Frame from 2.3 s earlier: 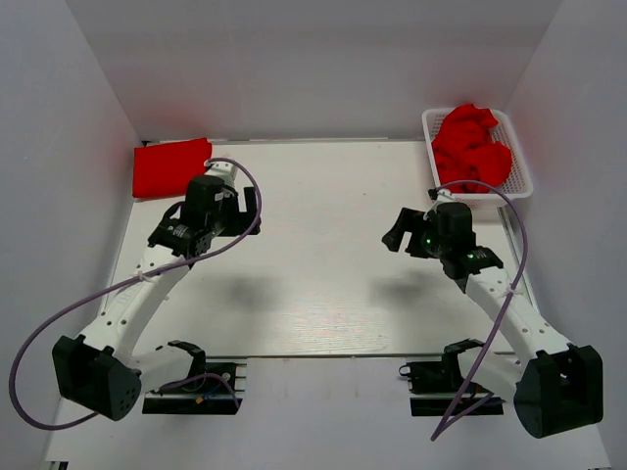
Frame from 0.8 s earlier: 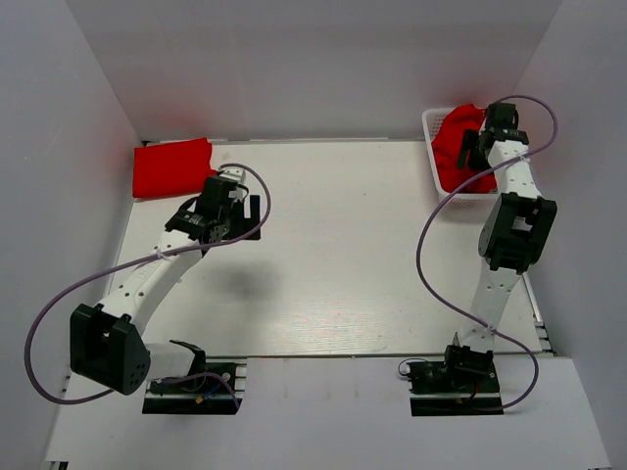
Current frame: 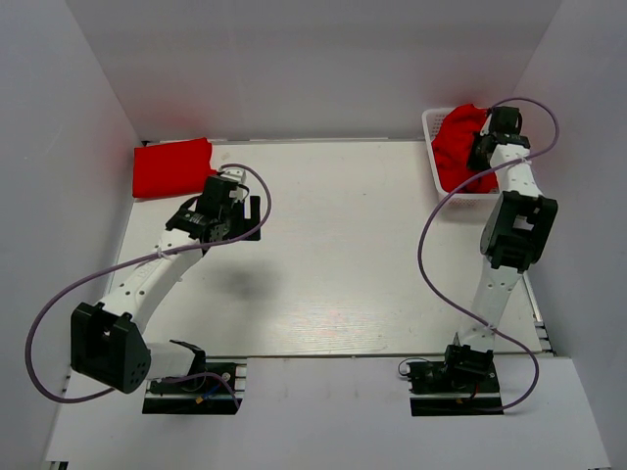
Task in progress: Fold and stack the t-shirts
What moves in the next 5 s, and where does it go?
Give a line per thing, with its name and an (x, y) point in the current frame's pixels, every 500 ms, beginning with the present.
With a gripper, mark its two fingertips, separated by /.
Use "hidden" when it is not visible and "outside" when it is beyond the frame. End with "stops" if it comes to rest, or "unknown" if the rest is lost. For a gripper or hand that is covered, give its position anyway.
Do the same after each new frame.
red t-shirt: (473, 145) (474, 141) (506, 114) (472, 101) (408, 140) (328, 225) (320, 249) (318, 259) stops
robot's left gripper: (224, 229)/(257, 231) (225, 229)/(257, 230) (226, 229)/(258, 230) (227, 227)/(259, 229) (226, 226)/(258, 227) (220, 224)/(254, 225) (220, 226)/(253, 227) (224, 232)/(256, 233) (228, 236)/(261, 235) (240, 254)/(271, 254) (255, 258)/(281, 259)
robot's right gripper: (472, 168)/(472, 168) (504, 107)/(504, 107) outside outside outside (330, 122)/(330, 122) (324, 231)/(325, 231) (345, 220)/(371, 217) (377, 216)/(409, 216) (375, 246)/(405, 248) (362, 272)/(389, 275)

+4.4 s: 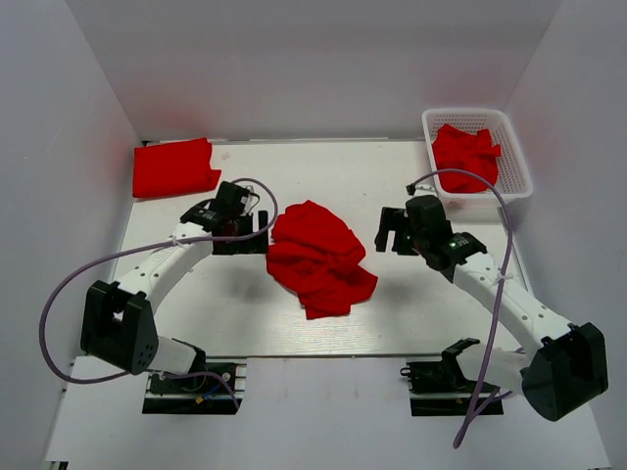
red t-shirt: (318, 259) (318, 259) (318, 259) (318, 261) (316, 255) (324, 219) (337, 214) (342, 233) (336, 248) (324, 195) (343, 195)
robot's left gripper: (235, 252)/(266, 251) (253, 260)/(280, 261) (261, 258)/(284, 258) (280, 261)/(280, 261) (266, 245)/(266, 245) (229, 181)/(229, 181) (162, 149)/(162, 149) (222, 170)/(222, 170) (232, 199)/(232, 199) (199, 140)/(199, 140) (134, 112)/(134, 112)
robot's right gripper: (377, 239)/(407, 241) (364, 271)/(392, 274) (359, 276)/(385, 278) (363, 283)/(369, 283) (377, 263)/(377, 263) (424, 195)/(424, 195) (509, 150)/(509, 150) (442, 162)/(442, 162) (419, 181)/(419, 181) (455, 141)/(455, 141) (568, 101)/(568, 101)

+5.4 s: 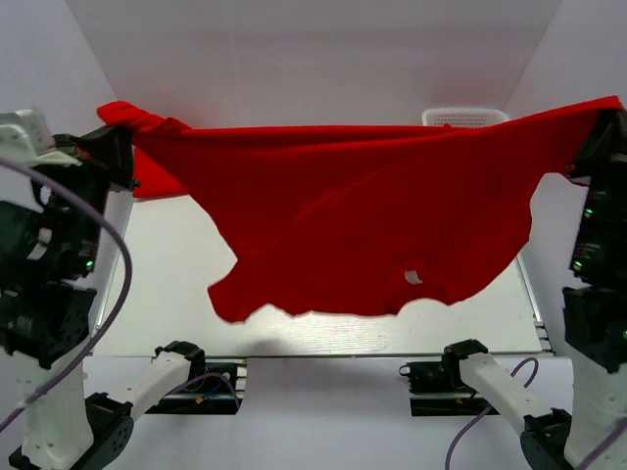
red t-shirt: (364, 205) (323, 279) (325, 277) (325, 277) (325, 277) (318, 280) (315, 282) stops
robot's left gripper: (127, 115)/(127, 115) (206, 209)/(234, 200) (207, 190)/(237, 182) (247, 221)/(276, 220) (248, 239)/(275, 236) (222, 269)/(253, 262) (257, 255)/(287, 262) (257, 282)/(281, 290) (257, 292)/(271, 298) (259, 282)/(259, 282) (257, 266)/(257, 266)
robot's right gripper: (610, 97)/(610, 97) (416, 163)/(421, 163) (385, 150)/(416, 145) (373, 236)/(400, 236) (367, 249)/(393, 251) (361, 243)/(386, 243) (363, 225)/(390, 224) (366, 233)/(393, 233) (368, 234)/(395, 233) (369, 234)/(396, 234) (372, 222)/(400, 223)

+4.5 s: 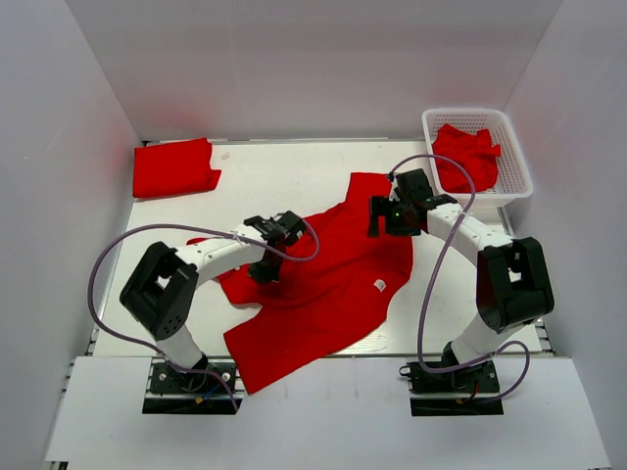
red t-shirt: (312, 282) (312, 282) (312, 282) (312, 282) (312, 282) (313, 280) (313, 278) (320, 247) (330, 179) (317, 161) (360, 213)
robot's left gripper: (259, 282)/(259, 282) (257, 266)/(257, 266) (252, 262)/(252, 262) (250, 258)/(250, 258) (249, 257)/(249, 257) (248, 258)/(248, 258) (246, 246)/(246, 246) (232, 176)/(232, 176) (183, 118)/(183, 118) (116, 90)/(116, 90) (73, 109)/(73, 109)
robot's right gripper: (369, 234)/(396, 234) (372, 222)/(400, 223) (371, 173)/(399, 177) (385, 179)/(412, 182) (383, 182)/(408, 185) (390, 183)/(402, 185) (394, 181)/(394, 181) (410, 136)/(410, 136) (466, 65)/(466, 65) (602, 21)/(602, 21) outside

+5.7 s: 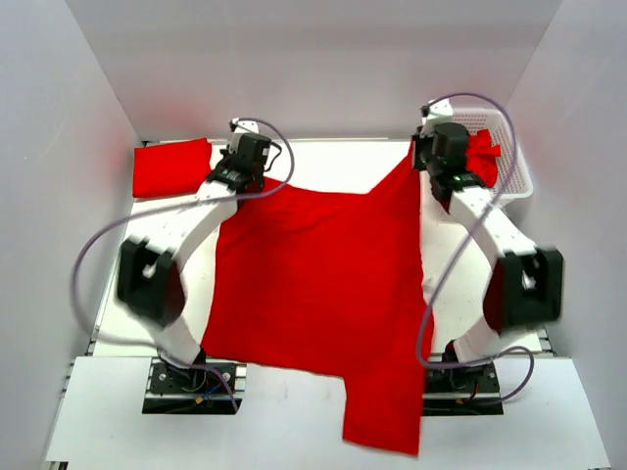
red t-shirt: (326, 288) (320, 263) (317, 259) (317, 267) (317, 271) (317, 273) (317, 274) (317, 274) (317, 274) (315, 273) (309, 271)
robot's left gripper: (229, 174)/(229, 174) (231, 177)/(231, 177) (229, 167)/(229, 167) (221, 177)/(221, 177) (219, 190)/(219, 190) (215, 196)/(215, 196) (206, 220)/(216, 220) (193, 210)/(224, 207) (226, 197)/(255, 194) (223, 212)/(250, 207) (213, 215)/(240, 208)
robot's right gripper: (417, 147)/(417, 147) (397, 138)/(397, 138) (404, 161)/(404, 161) (415, 182)/(415, 182) (409, 216)/(409, 216) (401, 240)/(401, 240) (397, 262)/(406, 263) (393, 248)/(423, 251) (391, 217)/(421, 218) (401, 215)/(430, 217) (402, 210)/(430, 216)

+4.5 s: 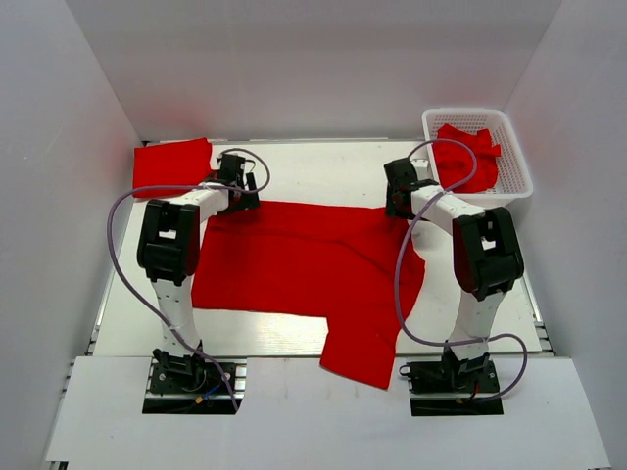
robot's left gripper: (223, 212)/(250, 207) (213, 215)/(240, 208) (210, 215)/(237, 210) (210, 214)/(237, 210) (210, 214)/(237, 210) (209, 216)/(237, 211) (206, 218)/(233, 212) (204, 219)/(231, 212) (202, 219)/(230, 213) (200, 209)/(229, 204) (198, 217)/(226, 211)
robot's right gripper: (401, 215)/(430, 217) (402, 210)/(430, 215) (393, 195)/(411, 194) (391, 207)/(405, 200) (393, 208)/(398, 205) (397, 203)/(397, 203) (390, 196)/(390, 196) (390, 189)/(390, 189) (388, 187)/(392, 189) (383, 177)/(400, 180) (354, 198)/(374, 197)

